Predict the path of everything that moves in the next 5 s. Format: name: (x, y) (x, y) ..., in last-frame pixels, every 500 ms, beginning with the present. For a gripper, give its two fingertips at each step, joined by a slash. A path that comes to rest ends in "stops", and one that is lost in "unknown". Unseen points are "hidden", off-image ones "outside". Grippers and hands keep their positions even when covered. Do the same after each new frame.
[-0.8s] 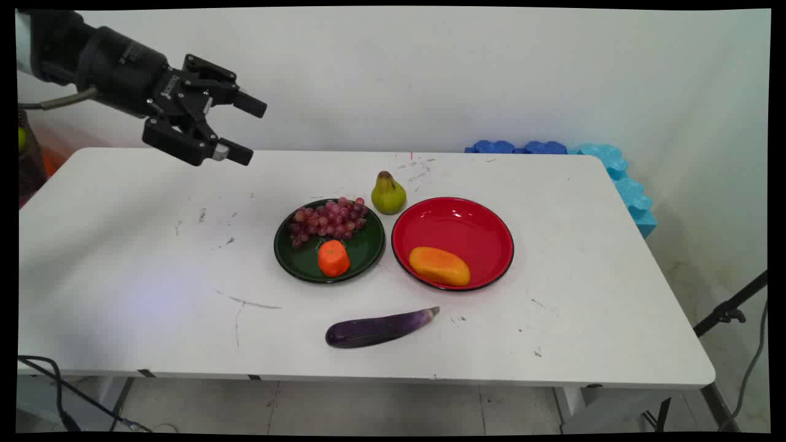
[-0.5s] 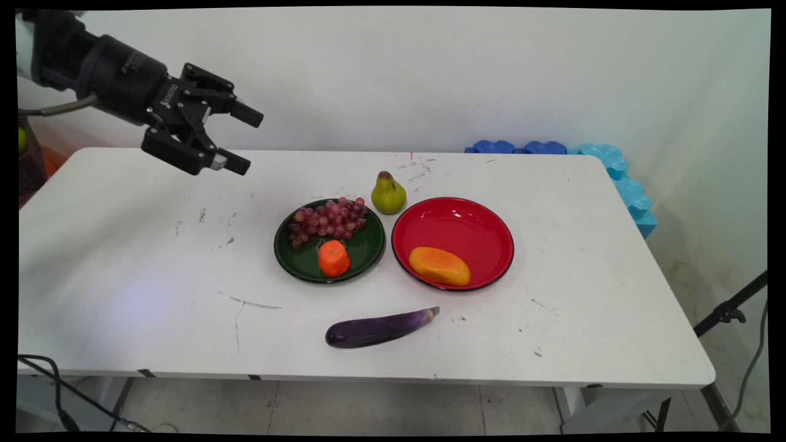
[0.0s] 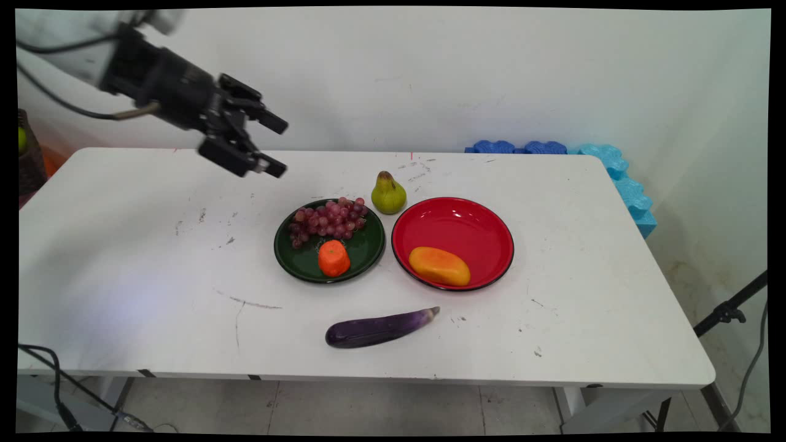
small orange pepper: (333, 258) (333, 258) (333, 258) (333, 258) (336, 253) (339, 247) (345, 234) (350, 234) (359, 247) (368, 261) (375, 276)
black robot gripper: (284, 171)/(285, 128) (312, 199)/(306, 157) (323, 234)/(322, 196) (332, 257)/(330, 225) (338, 258)/(336, 229) (342, 253)/(341, 226) (348, 242)/(348, 215) (353, 242)/(356, 212) (362, 256)/(364, 224) (373, 270)/(371, 239) (379, 285)/(373, 255)

